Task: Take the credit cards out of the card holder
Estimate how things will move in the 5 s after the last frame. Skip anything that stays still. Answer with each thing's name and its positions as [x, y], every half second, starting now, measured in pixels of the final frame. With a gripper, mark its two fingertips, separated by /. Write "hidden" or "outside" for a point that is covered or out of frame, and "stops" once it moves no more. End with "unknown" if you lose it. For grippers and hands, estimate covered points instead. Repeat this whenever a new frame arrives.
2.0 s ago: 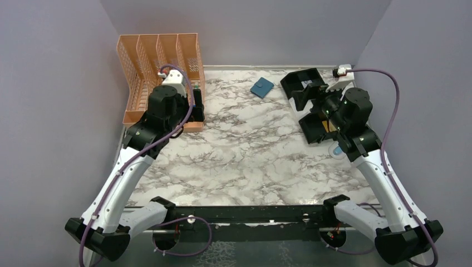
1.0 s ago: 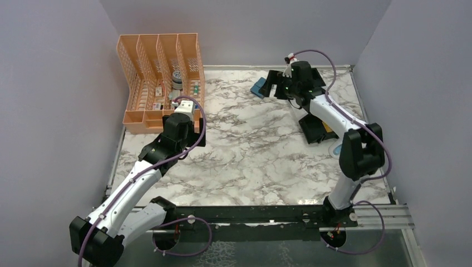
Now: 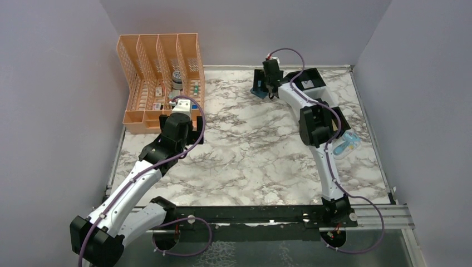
blue card holder: [261, 89] [260, 95] [254, 122] [253, 132] [252, 143] [251, 150] [250, 154] stops
robot's right gripper: [256, 88]/[272, 89] [256, 98]/[268, 97] [257, 124]/[271, 121] [254, 111]/[268, 110] [256, 129]/[262, 128] [257, 142]/[271, 139] [282, 90]/[299, 96] [292, 90]/[305, 98] stops

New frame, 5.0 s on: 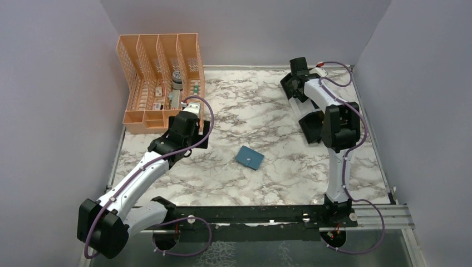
blue card holder: [250, 157] [250, 157] [250, 157] [250, 157] [250, 157] [250, 157] [250, 157] [250, 157] [250, 157] [248, 160] [244, 165]
black and white three-compartment tray: [315, 105] [315, 105] [310, 107] [296, 111] [283, 116] [269, 122] [267, 122] [262, 121] stops
robot's left gripper: [182, 134]/[204, 137] [182, 134]/[204, 137] [182, 134]/[204, 137] [184, 136]/[206, 140] [183, 137]/[205, 141] [183, 137]/[205, 141] [183, 137]/[205, 141] [184, 138]/[206, 142] [182, 136]/[204, 139] [182, 131]/[204, 134] [225, 157]/[241, 161]
robot's right gripper: [294, 88]/[302, 98] [295, 90]/[303, 99] [289, 97]/[299, 104] [273, 106]/[285, 110] [252, 120]/[264, 119] [246, 134]/[259, 131] [243, 129]/[258, 125] [236, 121]/[251, 121] [252, 150]/[262, 147] [252, 156]/[259, 154] [252, 166]/[254, 166]

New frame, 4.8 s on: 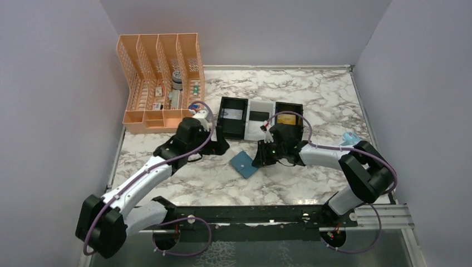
robot's left gripper: [211, 144]/[229, 145] [235, 165]/[247, 170] [237, 163]/[242, 166] [239, 165]/[241, 167] [238, 166]/[240, 167] [231, 164]/[242, 168] [219, 166]/[236, 167] [226, 160]/[246, 161] [228, 166]/[243, 166] [226, 169]/[234, 169] [229, 169]/[230, 169]

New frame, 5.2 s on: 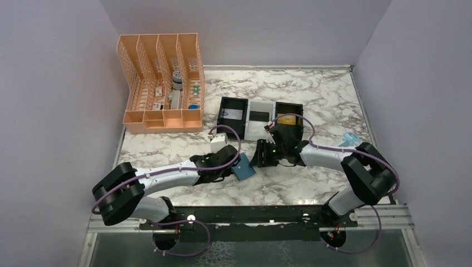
robot's left gripper: [229, 168]/[229, 168] [230, 165]/[231, 165] [242, 155]/[242, 155] [252, 158]/[252, 158] [230, 152]/[231, 152] [222, 166]/[222, 166] [225, 170]/[225, 170] [225, 170]/[225, 170] [226, 171]/[226, 171] [232, 171]/[232, 171] [233, 170]/[233, 171]
robot's right gripper: [250, 164]/[258, 165] [245, 159]/[256, 158] [247, 159]/[259, 160] [263, 153]/[276, 156] [258, 158]/[266, 159] [250, 165]/[256, 166] [246, 157]/[253, 156] [245, 160]/[251, 159] [243, 163]/[250, 162] [242, 164]/[248, 163] [245, 163]/[252, 164]

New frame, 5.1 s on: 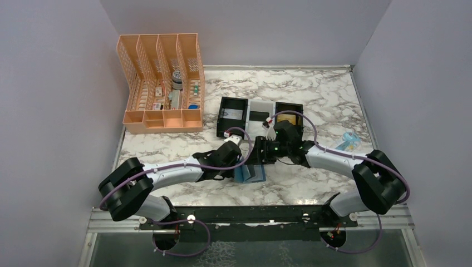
robot's left gripper: [233, 170]/[233, 170] [231, 172]/[231, 172] [232, 173]/[232, 173] [229, 174]/[229, 174] [224, 172]/[228, 172] [218, 171]/[228, 171] [218, 174]/[231, 175] [217, 177]/[230, 179] [222, 174]/[240, 175] [226, 173]/[240, 173] [231, 172]/[240, 173]
robot's right gripper: [245, 163]/[253, 163] [244, 163]/[252, 164] [240, 164]/[246, 165] [238, 167]/[243, 170] [236, 170]/[241, 171] [235, 171]/[241, 172] [245, 167]/[253, 167] [254, 168]/[261, 167] [255, 168]/[263, 166] [249, 166]/[254, 166] [248, 164]/[252, 164]

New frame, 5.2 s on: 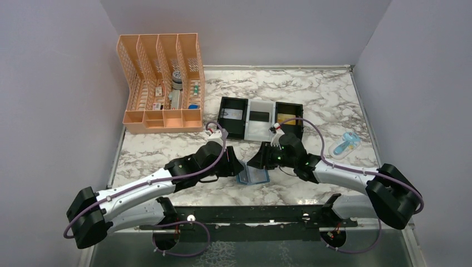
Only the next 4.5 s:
robot's left gripper: [235, 167]/[243, 167] [243, 174]/[247, 174] [238, 177]/[239, 177] [232, 179]/[233, 180] [233, 179]/[234, 179] stops
robot's right gripper: [248, 163]/[252, 163] [253, 159]/[257, 159] [250, 163]/[254, 163] [242, 169]/[246, 169] [243, 172]/[248, 172] [244, 171]/[248, 172] [246, 169]/[251, 169] [248, 170]/[249, 170] stops

